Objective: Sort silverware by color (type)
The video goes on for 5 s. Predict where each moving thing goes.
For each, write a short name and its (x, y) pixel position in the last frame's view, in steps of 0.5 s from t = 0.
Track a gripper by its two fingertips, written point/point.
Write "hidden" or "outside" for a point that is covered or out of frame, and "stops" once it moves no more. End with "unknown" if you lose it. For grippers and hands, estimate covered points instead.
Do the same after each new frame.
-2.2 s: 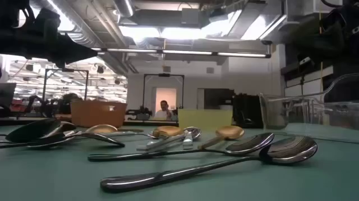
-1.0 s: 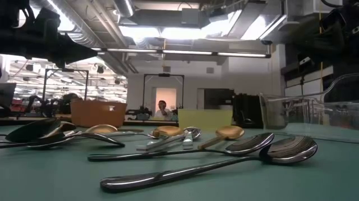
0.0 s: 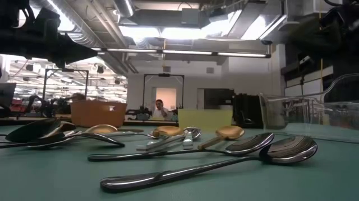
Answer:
robot's right gripper: (289, 40)/(289, 41) (291, 27)/(282, 40) (299, 1)/(286, 17) outside outside/(238, 1) (220, 6)/(212, 16) (212, 50)/(204, 57) (221, 94)/(207, 94) (228, 130)/(212, 126) (235, 141)/(217, 136) (237, 150)/(219, 145)

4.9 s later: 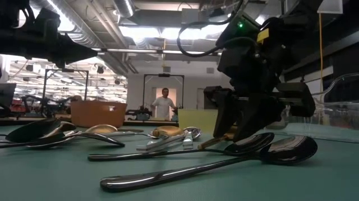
gold spoon: (222, 137) (221, 138) (220, 139) (210, 132) (200, 124) (190, 111) (180, 89) (171, 66) (190, 85) (199, 96) (201, 106)
gold spoon: (167, 132) (167, 132) (167, 132) (148, 133) (129, 134) (117, 135) (115, 139) (113, 142) stops
utensil with white and teal handle: (169, 140) (169, 140) (169, 140) (162, 140) (155, 140) (150, 140) stops
utensil with white and teal handle: (188, 138) (188, 138) (188, 138) (186, 137) (183, 136) stops
robot's right gripper: (237, 150)/(218, 145) (235, 151)/(223, 147) (230, 149)/(224, 147) (228, 148)/(227, 148) (226, 143)/(226, 143) (206, 108)/(206, 108) (174, 62)/(174, 62) (176, 69)/(176, 69) (197, 87)/(197, 87) (201, 98)/(201, 98) (207, 106)/(207, 106)

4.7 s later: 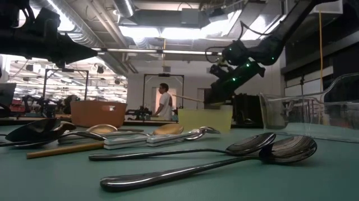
gold spoon: (201, 101) (200, 109) (200, 113) (200, 113) (201, 114) (201, 114) (202, 115) (202, 116) stops
robot's left gripper: (97, 54)/(97, 54) (97, 54)/(97, 54) (97, 54)/(97, 54) (97, 54)/(97, 54) (97, 54)/(97, 54) (97, 54)/(97, 54) (97, 54)/(97, 54) (97, 54)/(97, 54) (97, 47)/(97, 47) (97, 38)/(97, 38) (103, 26)/(103, 26)
robot's right gripper: (205, 103)/(205, 103) (207, 107)/(207, 107) (206, 115)/(206, 115) (207, 115)/(207, 115) (207, 115)/(207, 115) (207, 117)/(208, 116) (207, 117)/(209, 116) (207, 115)/(209, 114) (206, 100)/(208, 99) (202, 76)/(203, 77) (193, 67)/(193, 69)

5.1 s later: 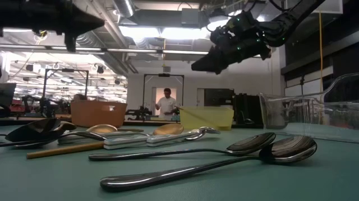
gold spoon: (111, 130) (111, 130) (111, 130) (111, 130) (111, 130) (111, 130) (111, 130) (111, 130) (113, 130) (114, 131) (133, 119)
robot's left gripper: (106, 22)/(106, 22) outside outside (158, 4)/outside (169, 19)/(165, 13) (161, 79)/(153, 76) (134, 119)/(122, 119) (125, 131)/(111, 133) (117, 138)/(106, 139) (111, 139)/(109, 139) (116, 136)/(115, 136)
robot's right gripper: (191, 66)/(191, 68) (189, 64)/(189, 67) (189, 64)/(189, 67) (189, 64)/(189, 67) (193, 53)/(193, 56) (196, 60)/(196, 62) stops

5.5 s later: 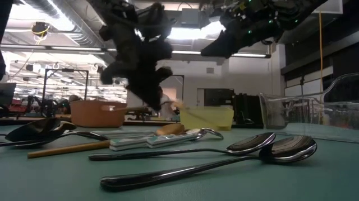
gold spoon: (153, 107) (175, 84) (195, 67) (203, 85) (203, 98) (203, 100) (202, 103) (202, 105) (202, 111) (203, 116) (203, 117)
robot's left gripper: (161, 108)/(160, 108) (193, 80)/(193, 80) (200, 61)/(200, 61) (210, 83)/(210, 83) (208, 97)/(208, 98) (207, 98)/(207, 98) (207, 97)/(208, 98) (207, 96)/(208, 97) (207, 96)/(208, 97) (212, 95)/(214, 97) (215, 96)/(216, 97)
robot's right gripper: (202, 51)/(202, 53) (212, 32)/(212, 35) (212, 33)/(213, 35) (213, 34)/(213, 36) (213, 34)/(213, 36) (213, 34)/(213, 36) (213, 34)/(213, 36) (213, 34)/(213, 36) (213, 35)/(213, 37) (214, 37)/(214, 39) (214, 39)/(215, 41)

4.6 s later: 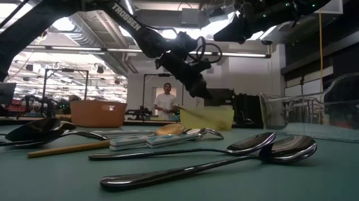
black spoon: (27, 132) (27, 132) (27, 132) (27, 132) (27, 132) (27, 132) (27, 132) (27, 132) (30, 133) (34, 134) (37, 135)
robot's left gripper: (211, 97)/(212, 98) (216, 94)/(218, 95) (214, 79)/(215, 79) (185, 71)/(185, 68) (153, 72)/(154, 68) (100, 66)/(95, 62) (34, 90)/(21, 87) (9, 123)/outside (13, 141)/outside (12, 142)/(2, 143) (12, 139)/(11, 140)
robot's right gripper: (214, 37)/(214, 40) (215, 40)/(215, 42) (217, 44)/(217, 46) (218, 45)/(218, 48) stops

